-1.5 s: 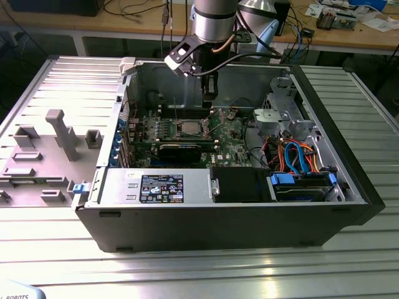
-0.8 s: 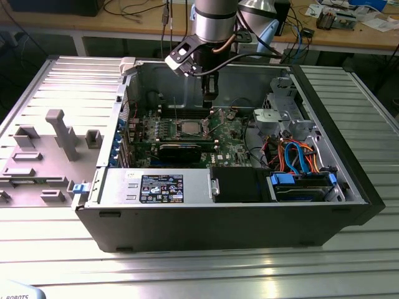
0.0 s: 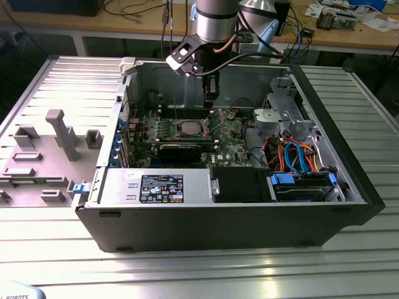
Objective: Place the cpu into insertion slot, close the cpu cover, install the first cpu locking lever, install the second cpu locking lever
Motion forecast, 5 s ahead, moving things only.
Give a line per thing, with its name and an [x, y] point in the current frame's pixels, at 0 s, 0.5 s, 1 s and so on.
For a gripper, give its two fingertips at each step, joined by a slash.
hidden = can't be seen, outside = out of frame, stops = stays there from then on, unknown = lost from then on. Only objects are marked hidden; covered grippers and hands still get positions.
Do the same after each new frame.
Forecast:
gripper: [208, 107]/[208, 107] [208, 107]/[208, 107] [209, 107]/[209, 107] [209, 107]/[209, 107] [210, 107]/[210, 107] [210, 107]/[210, 107] [211, 107]/[211, 107] [217, 107]/[217, 107] [220, 107]/[220, 107] stops

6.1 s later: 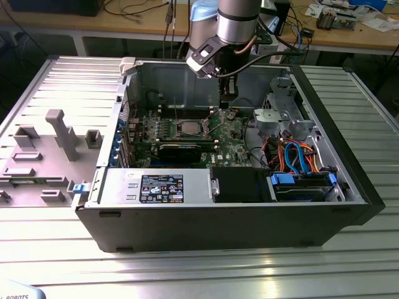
gripper: [223, 107]/[223, 107] [223, 107]/[223, 107] [224, 108]/[224, 107] [227, 109]/[227, 109] [229, 111]/[229, 111] [231, 113]/[231, 112] [231, 115]/[231, 115] [231, 117]/[231, 117] [229, 117]/[229, 117] stops

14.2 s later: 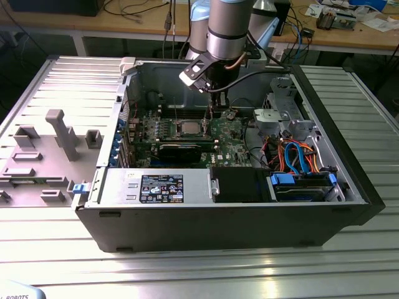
metal cpu cover: [208, 118] [208, 118] [207, 118] [207, 118] [207, 118] [206, 118] [206, 118] [206, 118] [205, 118] [204, 118] [197, 123]

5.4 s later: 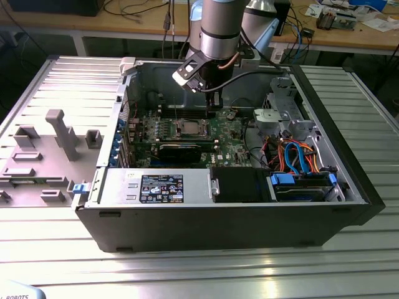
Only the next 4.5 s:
gripper: [211, 116]/[210, 116] [210, 116]/[210, 116] [210, 116]/[210, 116] [209, 117]/[209, 116] [207, 117]/[207, 117] [204, 118]/[204, 118] [200, 118]/[200, 118] stops

